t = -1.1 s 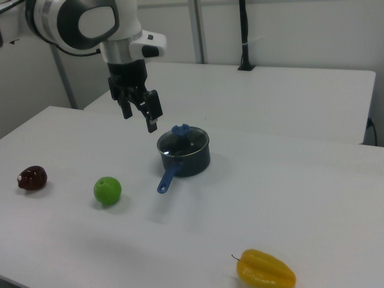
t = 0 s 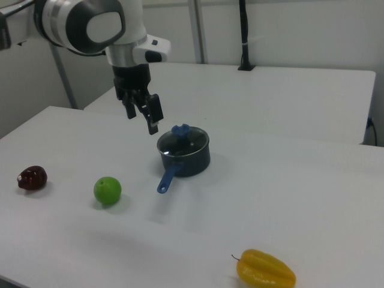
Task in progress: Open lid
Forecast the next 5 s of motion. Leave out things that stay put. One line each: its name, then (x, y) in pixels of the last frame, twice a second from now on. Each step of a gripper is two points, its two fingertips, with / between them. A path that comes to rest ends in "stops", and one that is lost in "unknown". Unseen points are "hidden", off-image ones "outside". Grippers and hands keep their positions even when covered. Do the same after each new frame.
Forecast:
glass lid with blue knob: (183, 140) (183, 140) (183, 140) (183, 140) (183, 140) (183, 140) (185, 136) (187, 130) (189, 124) (210, 127) (239, 145)
gripper: (154, 132)/(134, 118) (172, 129)/(164, 110) (177, 133)/(173, 117) (185, 138)/(182, 122) (185, 139)/(181, 123) (186, 137)/(182, 121) (186, 136)/(183, 126) (186, 135)/(183, 125) (191, 120)/(189, 109) (210, 118)/(207, 107) (243, 137)/(238, 125)

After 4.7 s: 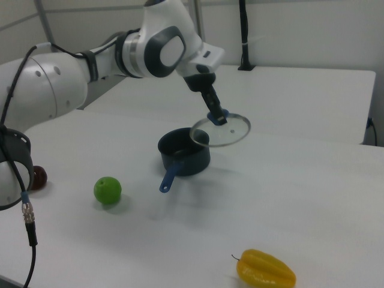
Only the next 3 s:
glass lid with blue knob: (220, 129) (256, 160) (263, 174) (269, 188) (274, 199) stops
gripper: (225, 123)/(220, 112) (260, 153)/(254, 140) (279, 184)/(274, 170) (281, 192)/(276, 177) (280, 195)/(275, 180) (281, 189)/(274, 166) (245, 150)/(236, 131)

